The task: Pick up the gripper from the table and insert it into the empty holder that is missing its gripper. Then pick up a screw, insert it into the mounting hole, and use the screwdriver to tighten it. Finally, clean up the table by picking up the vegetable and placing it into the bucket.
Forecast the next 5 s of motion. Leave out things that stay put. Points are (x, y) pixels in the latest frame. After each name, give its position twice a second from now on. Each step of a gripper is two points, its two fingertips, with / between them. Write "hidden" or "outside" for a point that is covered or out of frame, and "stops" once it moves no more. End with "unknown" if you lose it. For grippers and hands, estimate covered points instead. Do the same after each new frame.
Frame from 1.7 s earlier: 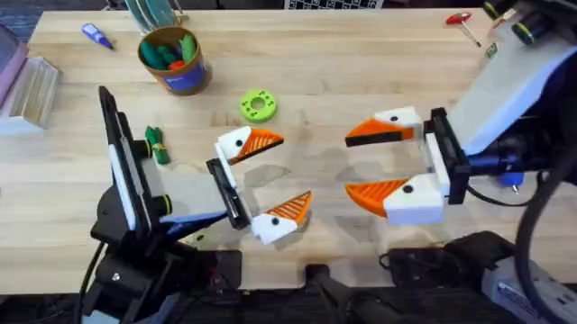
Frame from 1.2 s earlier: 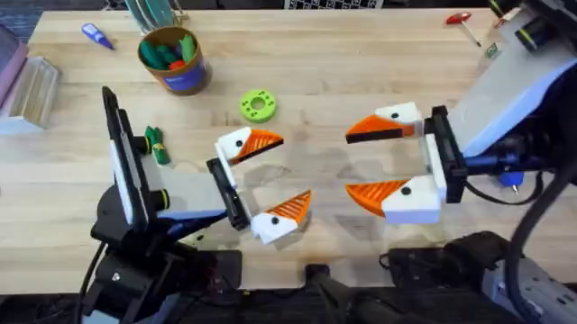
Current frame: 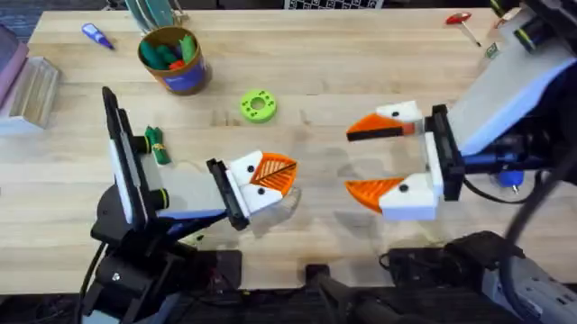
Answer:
blue electric screwdriver: (500, 146) (500, 146) (500, 146) (500, 146) (501, 147) (501, 146) (500, 135) (499, 122) (485, 107) (417, 90) (349, 73)
right gripper: (347, 136)/(345, 183) (424, 122)/(399, 149) (501, 107)/(453, 115) (519, 124)/(464, 129) (515, 132)/(458, 138) (512, 131)/(455, 137) (511, 117)/(466, 121) (511, 99)/(479, 102) (498, 80)/(476, 83) (434, 55)/(407, 67) (369, 29)/(339, 51)

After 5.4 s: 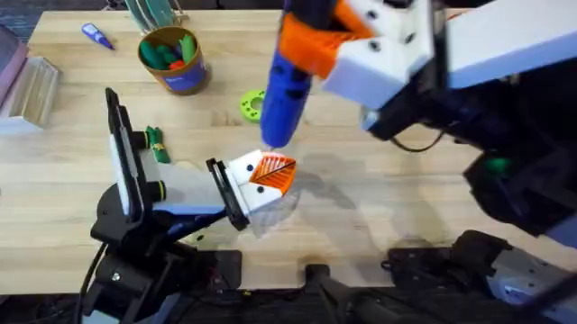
blue electric screwdriver: (294, 59) (257, 67) (254, 69) (254, 69) (272, 63) (317, 48) hidden hidden hidden (345, 94) (345, 94)
left gripper: (295, 161)/(296, 164) (295, 161)/(296, 164) (295, 161)/(296, 164) (295, 161)/(296, 164) (295, 161)/(296, 164) (295, 161)/(296, 164) (295, 161)/(296, 164) (293, 158)/(298, 167) (285, 143)/(308, 184) (278, 132)/(309, 178) (265, 112)/(292, 148)
right gripper: (317, 9)/(284, 38) (269, 31)/(237, 61) (265, 37)/(234, 67) (265, 36)/(234, 66) (282, 29)/(253, 57) (323, 13)/(299, 37) (336, 43)/(323, 67) (341, 75)/(335, 103) (343, 65)/(326, 112) (349, 64)/(334, 99) (356, 75)/(342, 108)

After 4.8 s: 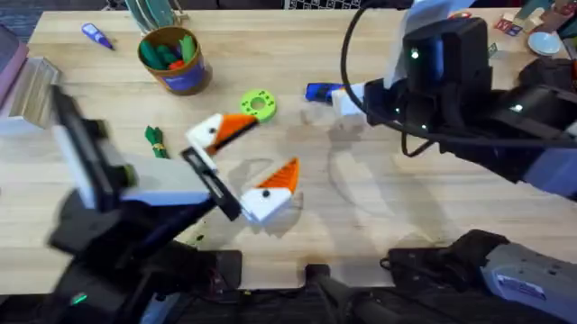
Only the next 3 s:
green toy asparagus bundle: (158, 145) (158, 145) (158, 145) (158, 145) (157, 147) (124, 97) (165, 48)
left gripper: (259, 120)/(298, 157) (275, 100)/(283, 133) (227, 107)/(198, 137) (185, 129)/(142, 156) (165, 148)/(153, 152) (131, 95)/(118, 98) (170, 38)/(158, 44)
right gripper: (354, 71)/(340, 104) (358, 82)/(345, 113) (360, 87)/(348, 119) (361, 88)/(348, 120) (361, 88)/(348, 120) (358, 85)/(345, 115) (354, 82)/(342, 112)

